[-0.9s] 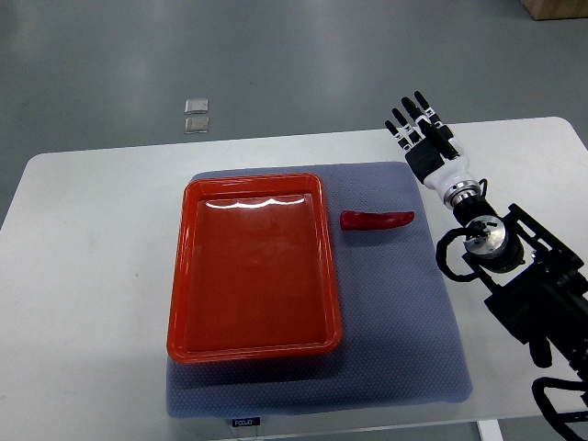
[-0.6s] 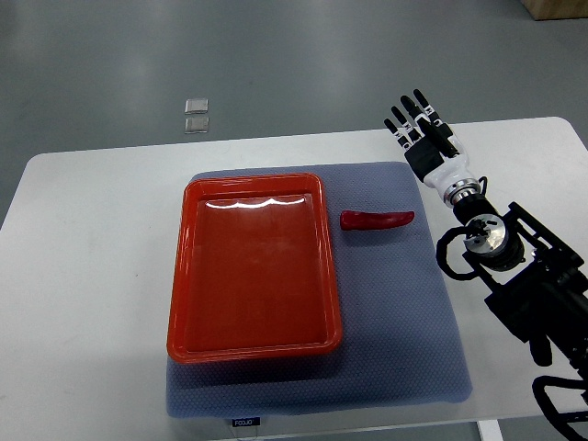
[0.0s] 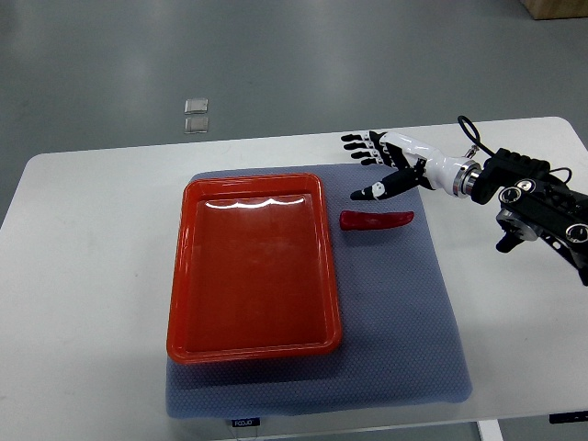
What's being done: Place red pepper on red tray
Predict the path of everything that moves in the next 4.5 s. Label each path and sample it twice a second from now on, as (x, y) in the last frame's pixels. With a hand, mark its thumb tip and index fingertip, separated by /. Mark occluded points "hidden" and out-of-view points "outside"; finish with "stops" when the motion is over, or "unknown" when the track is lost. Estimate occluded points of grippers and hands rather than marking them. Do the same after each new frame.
red pepper: (375, 220) (375, 220) (375, 220) (375, 217) (376, 215) (357, 184) (325, 184) (292, 218) (267, 246) (273, 251)
black and white robot hand: (352, 197)/(345, 147) (381, 234)/(356, 186) (381, 242)/(359, 194) (376, 235)/(358, 198) (371, 228)/(356, 203) (348, 195)/(336, 175) (316, 195)/(303, 176) (285, 229)/(270, 210) (258, 253)/(240, 229) (246, 243)/(222, 193)

